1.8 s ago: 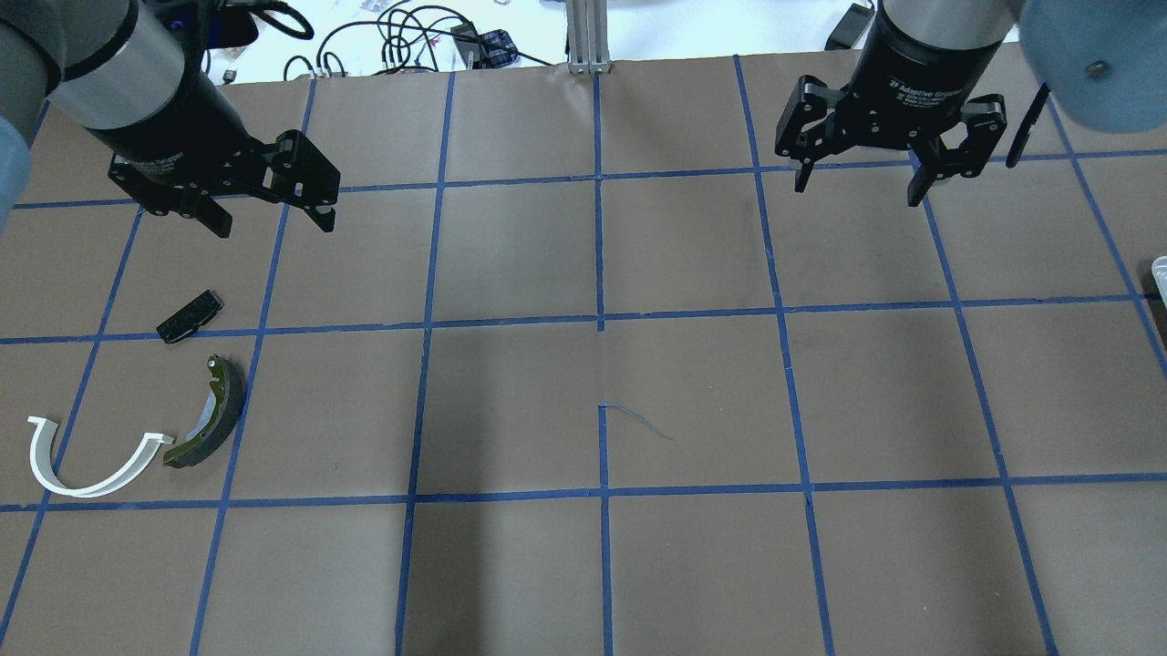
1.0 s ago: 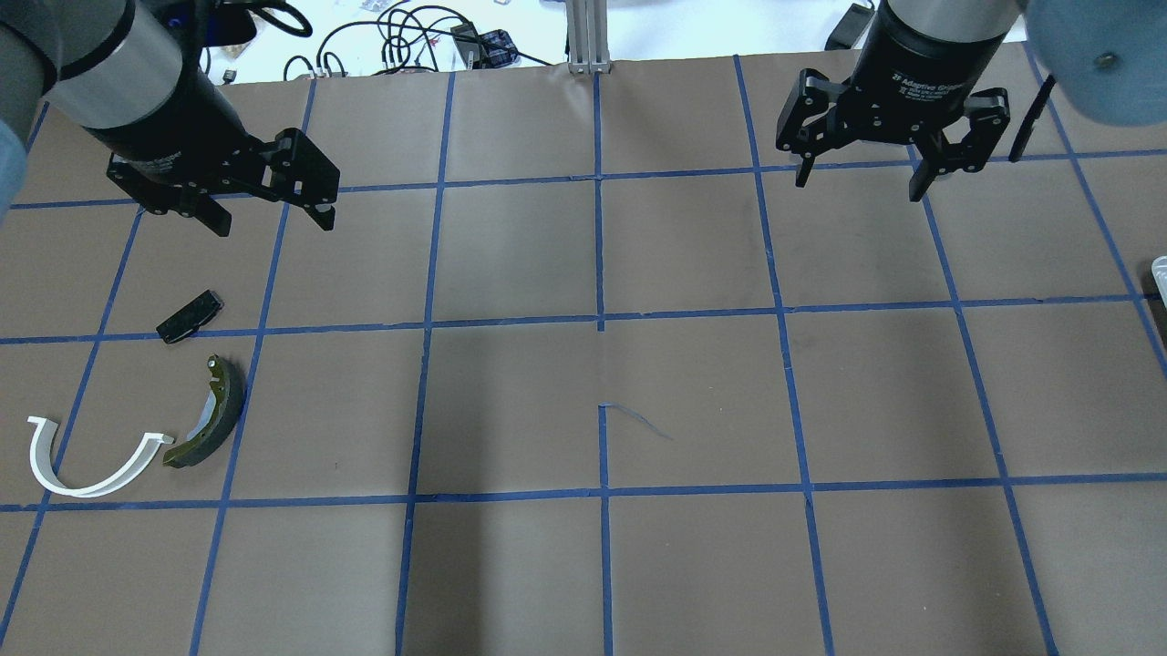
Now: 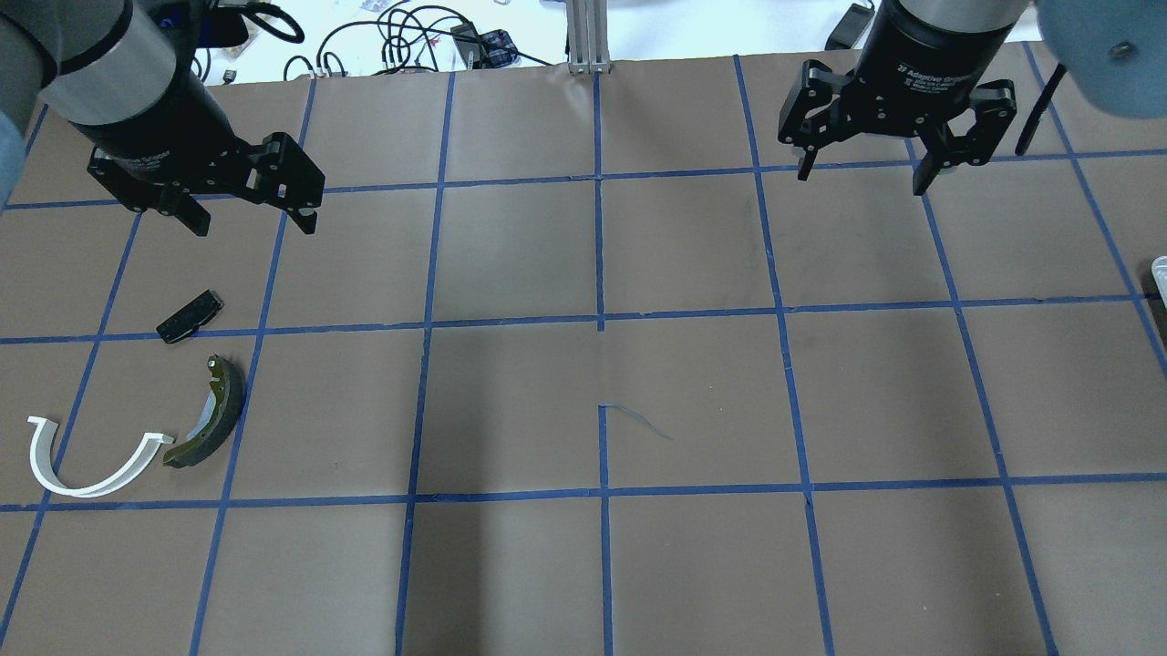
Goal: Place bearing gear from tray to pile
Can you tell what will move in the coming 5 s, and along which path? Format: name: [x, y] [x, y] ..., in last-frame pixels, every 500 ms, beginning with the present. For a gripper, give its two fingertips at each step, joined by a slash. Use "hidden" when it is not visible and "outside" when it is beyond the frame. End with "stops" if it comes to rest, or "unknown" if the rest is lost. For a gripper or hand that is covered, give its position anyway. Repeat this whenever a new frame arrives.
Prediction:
robot's left gripper: [213, 228]/[310, 225] [212, 220]/[309, 215] [221, 214]/[316, 208] [227, 217]/[321, 211] [230, 218]/[324, 212] [232, 218]/[327, 213] [234, 222]/[329, 217] [235, 233]/[329, 227] stops
robot's right gripper: [808, 177]/[915, 188] [808, 179]/[915, 190] [822, 185]/[927, 191] [843, 206]/[941, 205] [1015, 185]/[1117, 184] outside outside outside outside outside outside

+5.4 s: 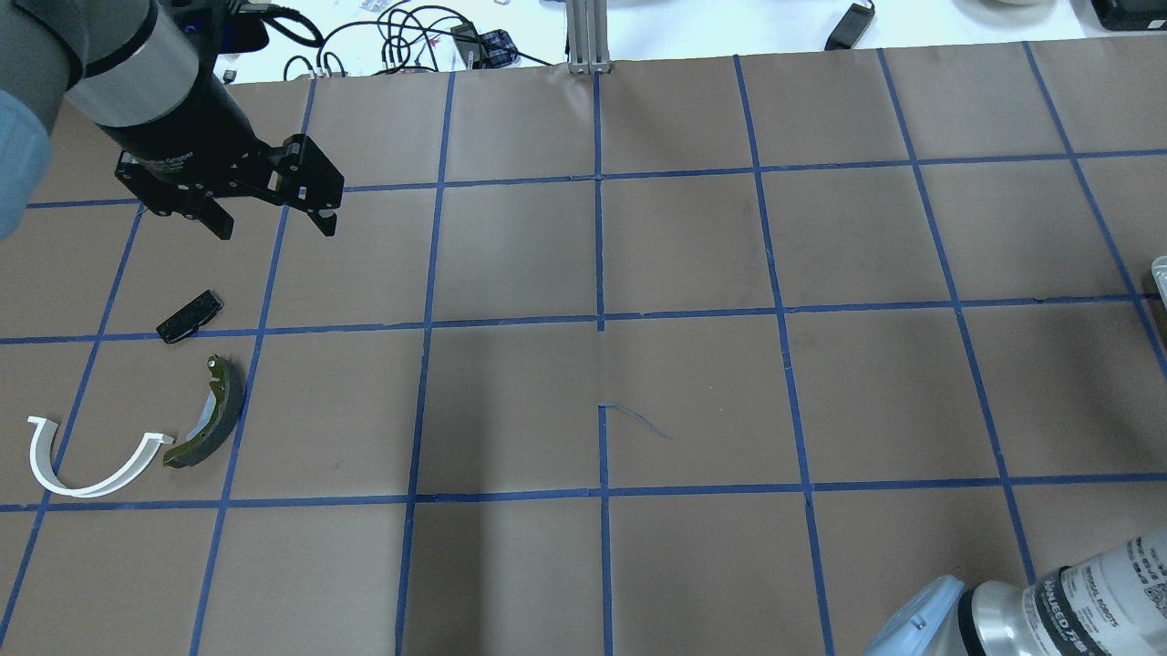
small black bearing gear: hidden hidden hidden hidden [859, 220] [686, 255] [608, 292] [589, 312] stops
robot's left gripper: [235, 232]/[329, 228] [235, 232]/[329, 227] [235, 232]/[329, 228] [234, 232]/[329, 228] [234, 232]/[329, 228] [235, 233]/[329, 229] [235, 233]/[329, 229] [235, 233]/[329, 229] [271, 228]/[360, 216] [446, 233]/[522, 221] [523, 263]/[590, 257]
robot's right gripper: outside outside outside [1109, 213]/[1126, 209] [860, 221]/[878, 220] [654, 266]/[670, 269] [598, 312]/[615, 316] [642, 255]/[698, 266] [806, 193]/[880, 199] [1062, 205]/[1141, 196] outside

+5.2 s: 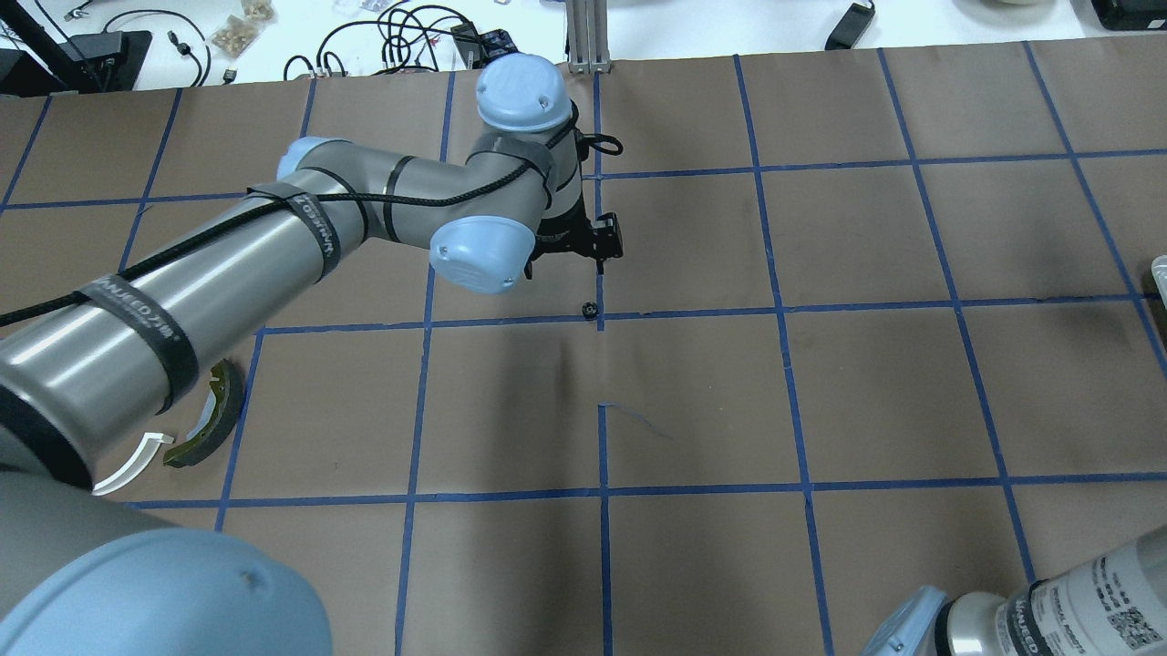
small black bearing gear: [589, 312] [589, 312] [589, 311] [580, 306] [514, 284] [368, 282] [228, 319] [140, 336] [165, 317] [175, 308] [177, 308]
small black bearing gear: hidden hidden hidden hidden hidden hidden [850, 301] [725, 323] [629, 326] [594, 325] [584, 333]
robot's left gripper: [534, 275]/[599, 270] [556, 303]/[616, 303] [571, 308]/[609, 308] [573, 306]/[589, 306] [509, 281]/[525, 281] [363, 282]/[379, 283] [206, 309]/[222, 311] [138, 337]/[153, 339] [168, 315]/[183, 318] [173, 308]/[187, 311] [150, 297]/[195, 308]
robot's right gripper: outside outside outside outside outside outside [944, 283]/[964, 282] [726, 327]/[744, 329] [630, 329]/[647, 333] [596, 326]/[617, 331] [580, 251]/[638, 264]

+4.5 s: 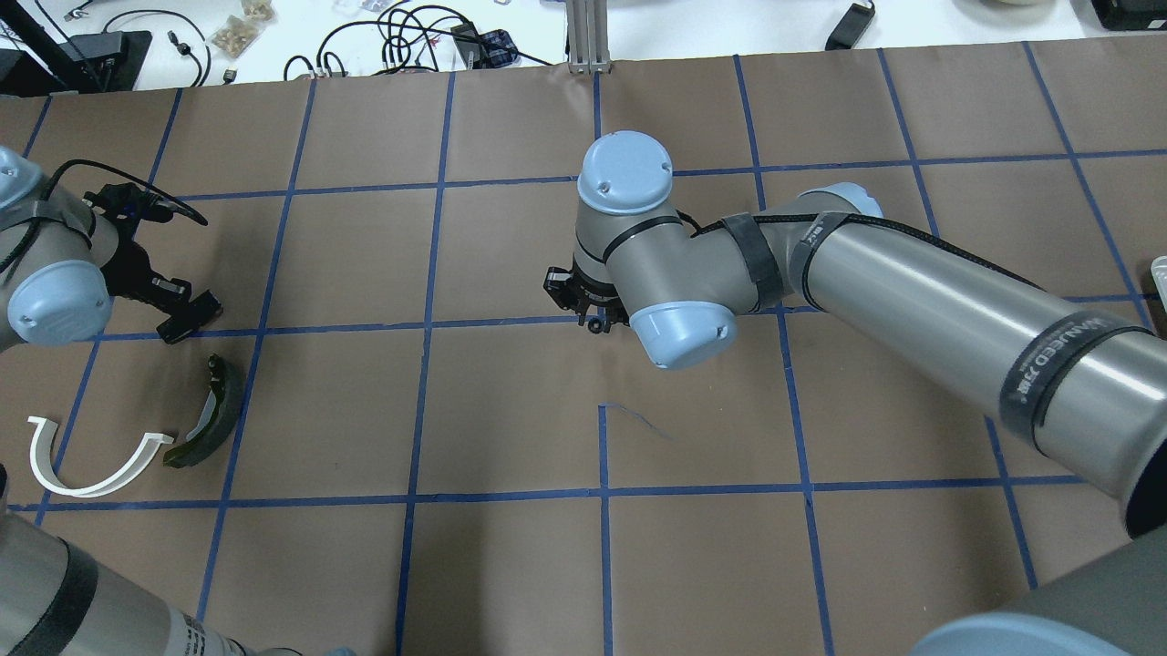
small black bearing gear: [594, 324] [585, 333] [583, 333] [583, 333] [583, 333] [583, 333] [583, 333] [583, 333] [581, 331] [534, 311] [385, 276]
robot's left gripper: [174, 309]/[188, 312] [152, 298]/[193, 308] [178, 284]/[237, 294] [302, 264]/[366, 267] [448, 291]/[513, 285] [522, 321]/[586, 312] [548, 333]/[602, 325] [566, 334]/[605, 328] [577, 328]/[593, 326] [535, 309]/[551, 307] [380, 272]/[396, 272]
robot's right gripper: [598, 326]/[617, 331] [579, 265]/[633, 277] [667, 104]/[752, 109] [877, 36]/[985, 29] [899, 57]/[1005, 49] [852, 112]/[952, 107] [823, 148]/[918, 145] [809, 125]/[904, 132] [802, 125]/[897, 132] [801, 125]/[898, 132] [803, 156]/[901, 162]

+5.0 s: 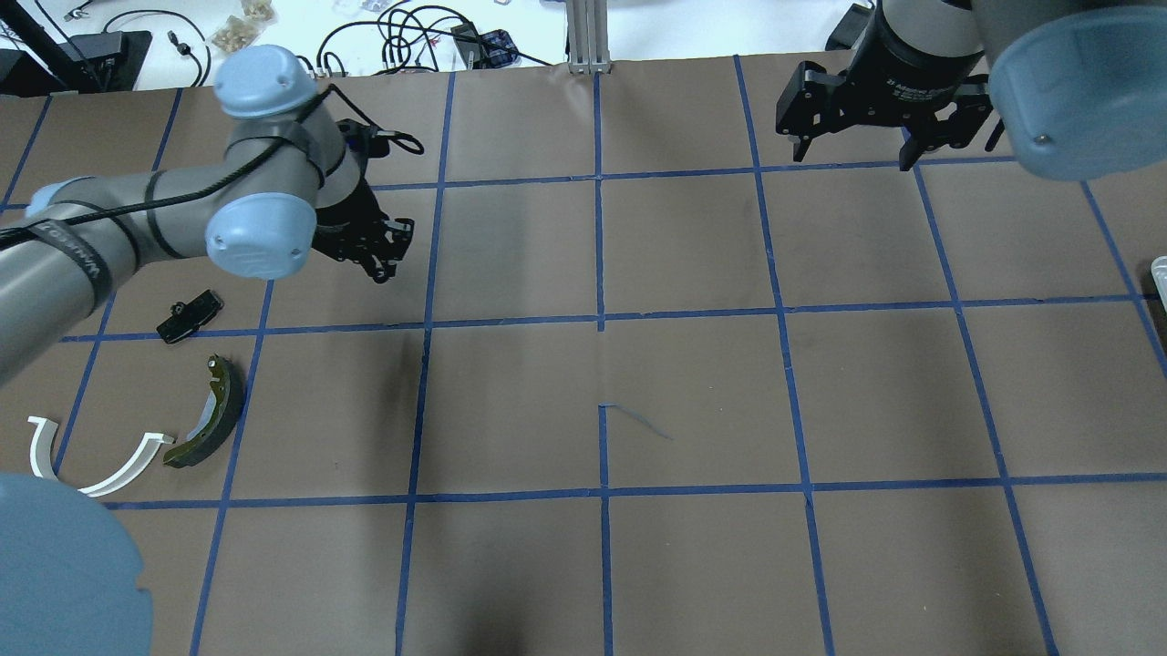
small black bearing gear: [381, 275] [237, 283] [210, 286] [214, 288] [226, 295] stops
robot's left gripper: [377, 272]/[393, 272] [229, 277]/[244, 279] [207, 281]/[222, 283] [208, 281]/[222, 284] [196, 285]/[220, 289] [177, 276]/[228, 285] [238, 237]/[300, 248] [368, 211]/[440, 214] [333, 177]/[425, 180] [255, 185]/[349, 182] [242, 202]/[336, 197]

